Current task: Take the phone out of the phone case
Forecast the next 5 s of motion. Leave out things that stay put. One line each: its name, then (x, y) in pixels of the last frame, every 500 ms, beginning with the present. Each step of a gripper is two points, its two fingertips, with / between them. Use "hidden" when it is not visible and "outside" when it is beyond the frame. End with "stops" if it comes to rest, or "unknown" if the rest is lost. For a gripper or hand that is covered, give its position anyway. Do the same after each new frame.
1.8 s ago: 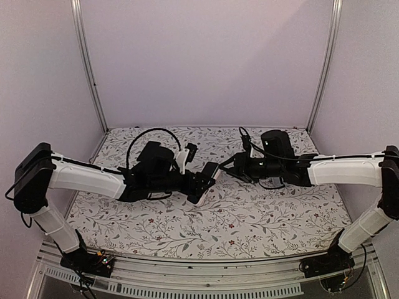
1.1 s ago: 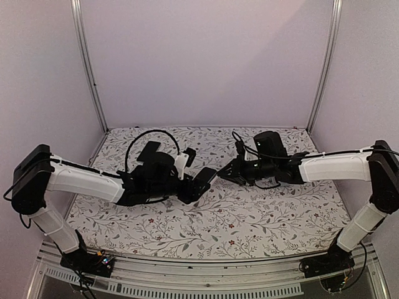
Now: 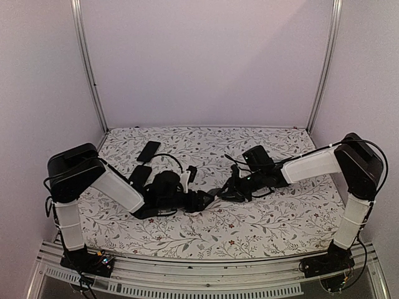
robot's left gripper: (201, 196)/(214, 198) (215, 182)/(221, 183) (197, 185)/(217, 187) (194, 200)/(214, 209) (200, 194)/(220, 204) (203, 192)/(221, 202) (203, 193)/(220, 203) (205, 193)/(220, 201) (204, 194)/(218, 194) (206, 197)/(217, 193) (206, 197)/(216, 192)
robot's right gripper: (217, 195)/(222, 199) (218, 199)/(223, 202) (222, 183)/(231, 188) (225, 182)/(237, 186) (229, 188)/(241, 192) (235, 191)/(247, 195) (235, 192)/(247, 196) (234, 191)/(246, 195) (229, 191)/(239, 197) (219, 184)/(229, 191) (218, 186)/(227, 192)

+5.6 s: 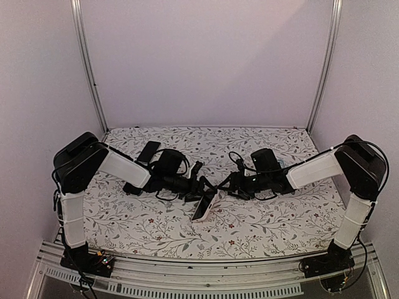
robot's left gripper: (205, 197)/(215, 192) (204, 197)/(214, 191) (203, 197)/(213, 190) (203, 196)/(212, 189) (202, 195)/(211, 188) (200, 195)/(208, 188) (200, 197)/(204, 193) (202, 195)/(209, 189) (206, 181)/(223, 179) (198, 190)/(220, 193) (199, 192)/(222, 197)
robot's right gripper: (219, 188)/(228, 194) (218, 189)/(225, 193) (218, 189)/(223, 191) (217, 189)/(221, 190) (215, 188)/(219, 190) (214, 188)/(218, 190) (219, 199)/(226, 202) (219, 199)/(227, 202) (232, 183)/(241, 187) (240, 186)/(249, 190) (241, 185)/(250, 189)

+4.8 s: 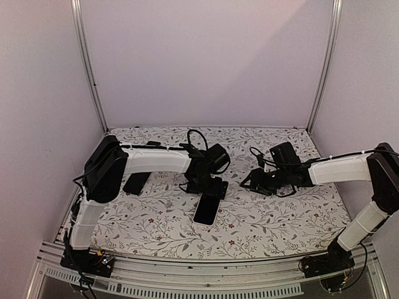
robot's left gripper: (199, 192)/(222, 197) (203, 192)/(221, 197) (202, 192)/(219, 192) (204, 192)/(216, 185) (203, 193)/(213, 185) (202, 192)/(211, 184) (201, 192)/(210, 184) stops
robot's right gripper: (241, 185)/(251, 189) (240, 185)/(249, 189) (237, 188)/(245, 192) (217, 190)/(226, 193) (212, 189)/(218, 192) (212, 188)/(217, 190) (210, 189)/(217, 191) (212, 193)/(217, 193) (211, 193)/(217, 193) (208, 203)/(215, 202) (208, 201)/(210, 201)

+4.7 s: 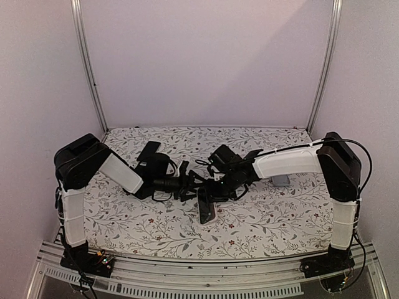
teal phone with black screen: (204, 206) (205, 199) (206, 193) (208, 189) (208, 189) (206, 189) (205, 189) (202, 189) (200, 189) (193, 182) (180, 166)
pink phone case: (207, 206) (208, 200) (209, 194) (211, 191) (211, 191) (211, 191) (211, 191) (211, 191) (211, 191) (216, 188) (234, 179)
robot's left gripper: (199, 193)/(207, 183) (200, 192)/(209, 183) (197, 178)/(207, 170) (190, 167)/(204, 158) (193, 182)/(211, 180) (193, 189)/(214, 191) (196, 192)/(216, 195) (201, 190)/(213, 193) (197, 191)/(202, 192) (193, 186)/(195, 186) (177, 166)/(179, 167)
robot's right gripper: (208, 202)/(210, 202) (209, 199)/(211, 199) (207, 186)/(209, 187) (211, 188)/(213, 189) (208, 187)/(210, 188) (208, 187)/(210, 188) (209, 187)/(211, 188) (210, 187)/(212, 188) (210, 187)/(212, 188) (213, 184)/(215, 185) (236, 175)/(237, 176)

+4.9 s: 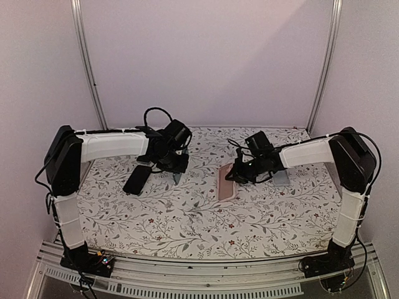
teal phone with black screen: (180, 166) (179, 164) (179, 162) (180, 150) (175, 148) (170, 149) (167, 151) (166, 153) stops
pink phone case: (227, 182) (253, 173) stops
robot's left gripper: (179, 169)/(181, 169) (178, 166)/(179, 167) (177, 166)/(179, 166) (178, 153)/(179, 154) (171, 148)/(172, 148) (168, 148)/(169, 149) (164, 151)/(165, 152) (162, 151)/(167, 155) (164, 152)/(170, 156) (164, 150)/(172, 154) (151, 149)/(165, 152)
robot's right gripper: (227, 178)/(229, 179) (253, 169)/(255, 170) (253, 160)/(261, 165) (257, 157)/(272, 163) (258, 143)/(274, 150) (265, 122)/(279, 129) (265, 123)/(278, 129) (263, 124)/(275, 130) (262, 124)/(274, 131) (261, 129)/(274, 136) (253, 147)/(267, 152)

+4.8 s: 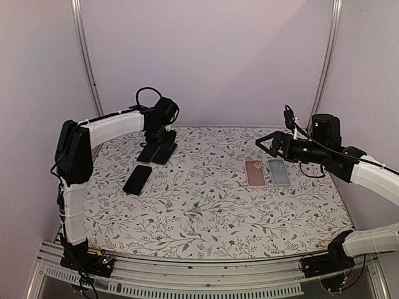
phone in black case: (137, 179) (137, 179) (137, 179) (137, 180) (138, 180) (145, 183) (155, 180) (176, 172) (194, 169) (202, 169) (204, 169)
robot's left gripper: (159, 143)/(170, 146) (130, 164)/(151, 166) (126, 176)/(147, 177) (128, 179)/(148, 179) (131, 180)/(150, 181) (137, 181)/(153, 183) (147, 180)/(163, 181) (170, 172)/(185, 175) (191, 165)/(206, 172) (196, 165)/(211, 175) (195, 163)/(212, 175)
robot's right gripper: (256, 143)/(270, 148) (248, 149)/(262, 154) (242, 153)/(256, 157) (242, 153)/(255, 157) (240, 154)/(253, 159) (232, 161)/(245, 165) (217, 165)/(231, 170) (197, 159)/(210, 165) (197, 158)/(207, 164) (202, 160)/(207, 163) (205, 159)/(207, 160)

